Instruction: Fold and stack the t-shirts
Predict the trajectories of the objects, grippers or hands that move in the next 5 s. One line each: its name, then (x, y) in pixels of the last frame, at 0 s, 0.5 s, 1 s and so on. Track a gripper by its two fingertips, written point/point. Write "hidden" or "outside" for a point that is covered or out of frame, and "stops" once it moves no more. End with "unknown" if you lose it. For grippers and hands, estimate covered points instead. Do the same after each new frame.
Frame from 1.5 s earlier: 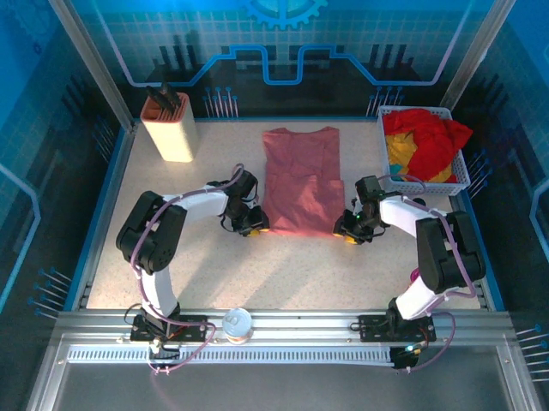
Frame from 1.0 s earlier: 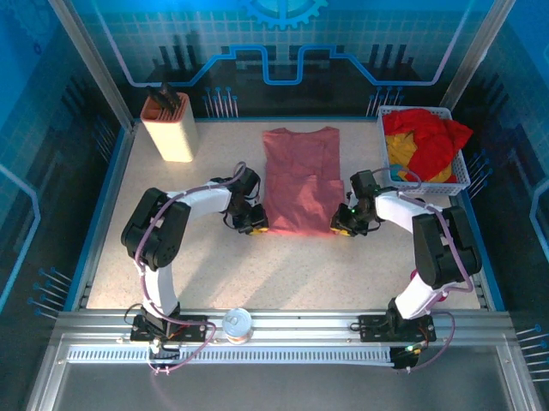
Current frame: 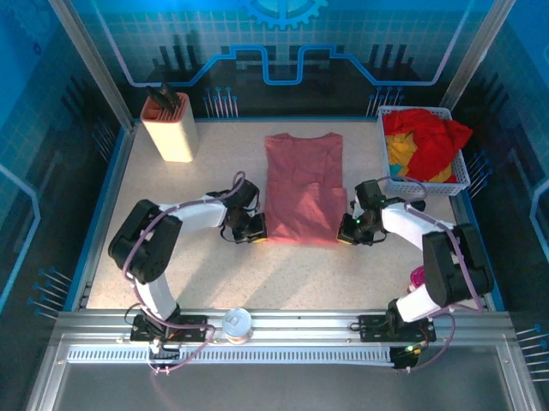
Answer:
dusty pink t-shirt: (305, 190) (302, 198) (299, 206) (298, 208) (297, 206) (297, 204) (295, 204) (294, 204) (295, 198) (300, 186) (295, 187)
robot's left gripper: (264, 239)/(264, 238) (267, 278)/(268, 278) (264, 266)/(265, 265) (262, 226)/(262, 225) (261, 201)/(261, 201) (266, 192)/(266, 192) (254, 208)/(255, 208) (264, 187)/(264, 187) (264, 170)/(264, 170) (272, 164)/(272, 163) (271, 208)/(271, 207)
robot's right gripper: (340, 239)/(341, 239) (352, 261)/(352, 261) (357, 244)/(357, 245) (341, 206)/(342, 206) (337, 197)/(337, 198) (333, 190)/(333, 190) (336, 203)/(336, 204) (330, 191)/(330, 191) (327, 182)/(327, 182) (333, 164)/(333, 164) (341, 199)/(341, 199)

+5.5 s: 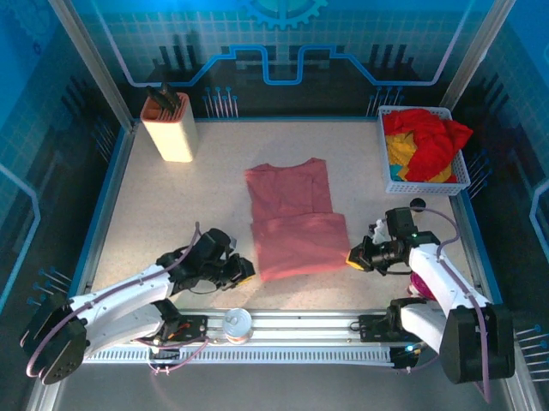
robot's left gripper: (250, 277)/(254, 274) (237, 262)/(248, 253) (252, 241)/(260, 237) (256, 239)/(263, 235) (250, 231)/(255, 228) (251, 232)/(255, 229) (250, 237)/(257, 232) (253, 237)/(260, 233) (261, 232)/(262, 231) (267, 221)/(267, 221) (260, 223)/(268, 219)
robot's right gripper: (348, 261)/(348, 261) (342, 232)/(361, 245) (335, 218)/(350, 223) (334, 220)/(341, 222) (312, 210)/(312, 211) (317, 221)/(317, 221) (320, 209)/(333, 215) (318, 225)/(331, 223) (324, 226)/(325, 226) (318, 222)/(318, 222) (324, 228)/(331, 231)

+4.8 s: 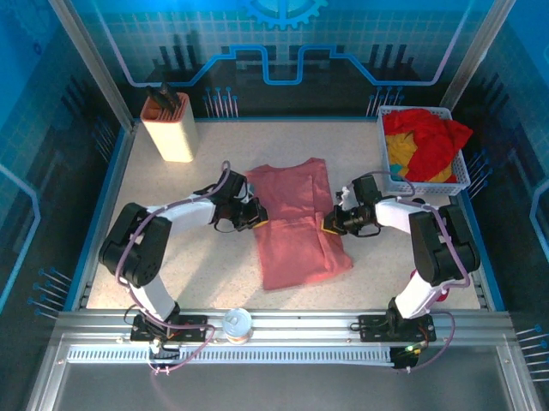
dusty pink t-shirt: (297, 224) (297, 224) (297, 224) (296, 224) (295, 224) (295, 218) (295, 202) (293, 189) (291, 184) (289, 182) (286, 179)
robot's left gripper: (266, 221)/(268, 220) (251, 237)/(260, 232) (255, 284)/(263, 280) (266, 287)/(272, 283) (270, 285)/(270, 285) (273, 271)/(273, 271) (269, 216)/(270, 216) (268, 180)/(268, 180) (261, 171)/(261, 171) (256, 166)/(256, 166) (229, 167)/(237, 154)
robot's right gripper: (323, 228)/(323, 228) (324, 215)/(340, 220) (342, 256)/(358, 262) (342, 263)/(356, 269) (342, 264)/(345, 266) (344, 258)/(345, 258) (332, 212)/(332, 212) (322, 175)/(323, 176) (314, 157)/(314, 158) (309, 154)/(309, 154) (302, 146)/(321, 158)

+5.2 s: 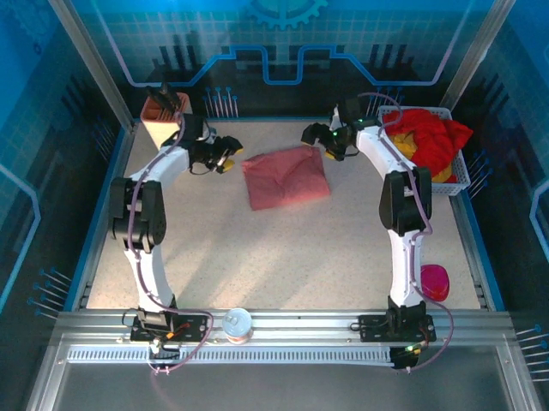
dusty pink t-shirt: (286, 177) (286, 178) (286, 177) (286, 177) (286, 177) (284, 178) (277, 182) (266, 187) (246, 193) (193, 199) (192, 199)
robot's left gripper: (234, 163)/(242, 151) (276, 175)/(282, 166) (253, 167)/(258, 157) (252, 165)/(257, 155) (265, 176)/(271, 167) (239, 178)/(249, 167) (238, 179)/(252, 171) (251, 183)/(254, 182) (207, 204)/(207, 204) (148, 200)/(163, 199) (187, 188)/(206, 186)
robot's right gripper: (304, 143)/(323, 154) (293, 156)/(309, 168) (294, 171)/(310, 182) (293, 145)/(309, 157) (274, 136)/(285, 150) (283, 134)/(294, 149) (296, 129)/(308, 143) (315, 153)/(326, 166) (322, 159)/(334, 172) (321, 163)/(333, 176) (321, 164)/(332, 177)

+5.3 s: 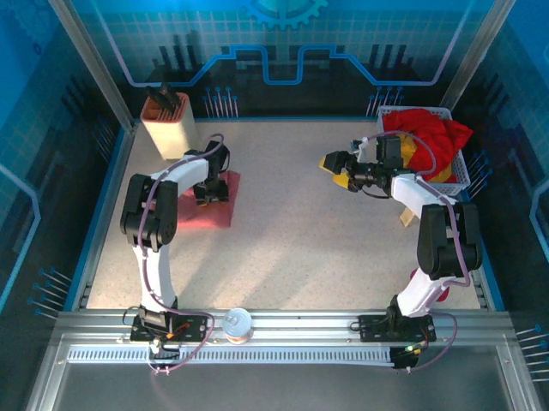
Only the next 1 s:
dusty pink t-shirt: (192, 199) (181, 200) (177, 200)
robot's left gripper: (206, 204)/(220, 202) (185, 204)/(202, 202) (184, 202)/(212, 200)
robot's right gripper: (320, 165)/(332, 178) (321, 171)/(335, 185) (355, 187)/(384, 187)

